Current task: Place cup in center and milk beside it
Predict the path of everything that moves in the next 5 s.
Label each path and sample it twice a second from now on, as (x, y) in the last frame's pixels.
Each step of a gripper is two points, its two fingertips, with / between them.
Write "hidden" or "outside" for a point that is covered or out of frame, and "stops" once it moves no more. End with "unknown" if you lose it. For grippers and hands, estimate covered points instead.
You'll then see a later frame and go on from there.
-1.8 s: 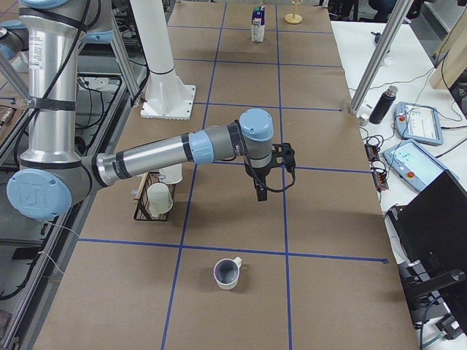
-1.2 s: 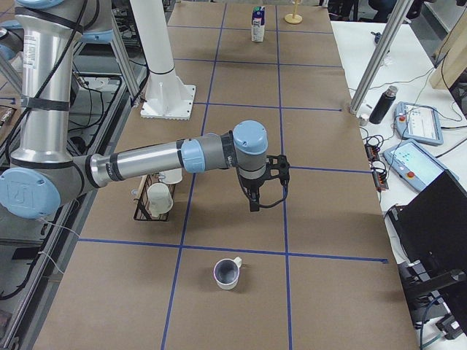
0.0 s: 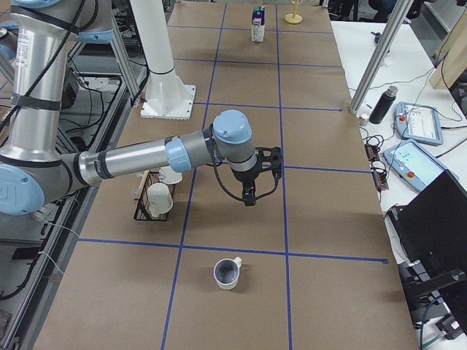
white mug with dark interior: (227, 274) (227, 274) (227, 274) (227, 274) (227, 274) (227, 274) (227, 274) (246, 239) (275, 185) (293, 144) (297, 118)
robot's right gripper: (254, 178)/(253, 203) (248, 182)/(246, 206) (241, 207)/(237, 233) (237, 249)/(234, 276) (235, 269)/(232, 297) (227, 273)/(223, 300) (223, 283)/(222, 292) (233, 272)/(233, 273) (273, 204)/(272, 205) (296, 132)/(295, 133) (300, 108)/(300, 109)

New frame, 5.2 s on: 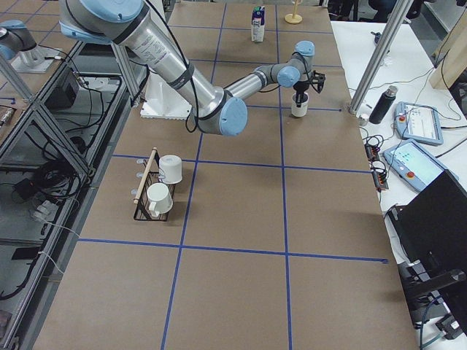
blue and white milk carton: (258, 24) (258, 24) (258, 24) (258, 24) (258, 24) (258, 24) (266, 38) (277, 56) (286, 73) (290, 87) (290, 89)
robot's left gripper: outside outside outside/(260, 1) (261, 3)/(261, 9) (259, 8)/(259, 15) (257, 14)/(257, 20) (265, 18)/(265, 22) (284, 29)/(286, 33) (286, 63)/(288, 68) (290, 75)/(291, 80) (294, 71)/(296, 78)
robot's right gripper: (299, 107)/(299, 107) (298, 102)/(298, 106) (306, 88)/(304, 98) (310, 97)/(306, 114) (307, 106)/(304, 122) (304, 110)/(301, 126) (305, 112)/(302, 128) (306, 119)/(303, 136) (299, 136)/(296, 154) (294, 140)/(291, 158) (294, 140)/(291, 158)

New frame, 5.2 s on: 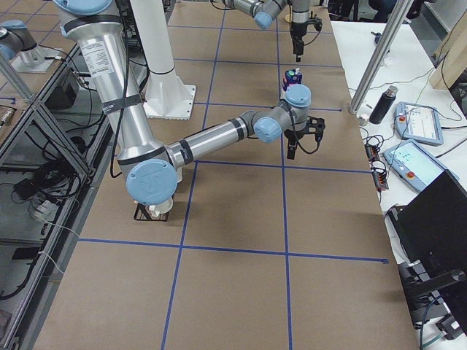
robot's left gripper: (294, 56)/(297, 64) (275, 23)/(274, 30) (268, 5)/(265, 12) (269, 0)/(266, 8) (271, 1)/(268, 8) (274, 1)/(271, 7) (274, 2)/(272, 8) (279, 4)/(276, 10) (283, 8)/(281, 13) (286, 8)/(284, 14) (281, 8)/(279, 13)
robot's right gripper: (294, 140)/(291, 159) (292, 161)/(292, 181) (275, 197)/(277, 220) (278, 192)/(281, 215) (282, 187)/(286, 209) (287, 181)/(292, 202) (287, 180)/(292, 202) (304, 170)/(310, 190) (318, 167)/(325, 186) (319, 168)/(327, 187) (309, 174)/(316, 194)

